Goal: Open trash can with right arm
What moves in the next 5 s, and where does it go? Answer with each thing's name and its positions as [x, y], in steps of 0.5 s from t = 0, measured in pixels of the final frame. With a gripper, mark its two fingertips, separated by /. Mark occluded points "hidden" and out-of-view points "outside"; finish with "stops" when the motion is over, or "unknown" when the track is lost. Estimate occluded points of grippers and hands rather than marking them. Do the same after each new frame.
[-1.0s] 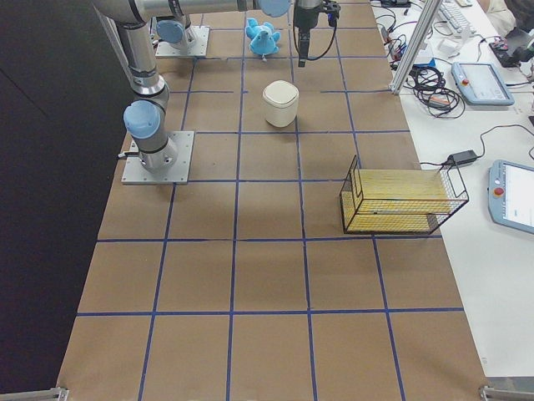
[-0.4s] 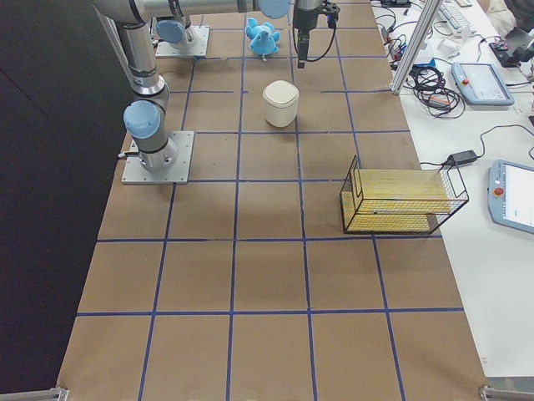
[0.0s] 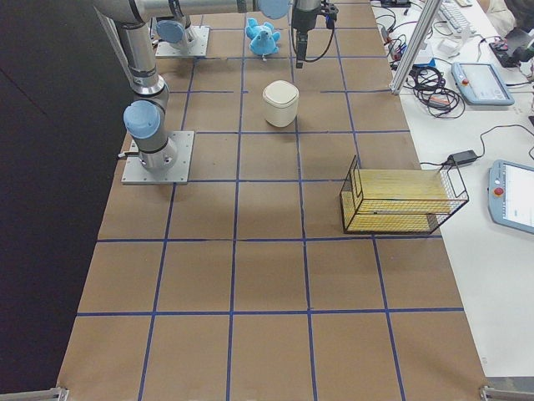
robot gripper: [299, 68]/[299, 67] [290, 72]/[290, 70] [287, 77]/[287, 75] [285, 82]/[285, 80] [283, 87]/[283, 85] [289, 79]/[289, 78] [297, 69]/[297, 68] [298, 66]/[298, 64] [295, 64]/[295, 62] stops

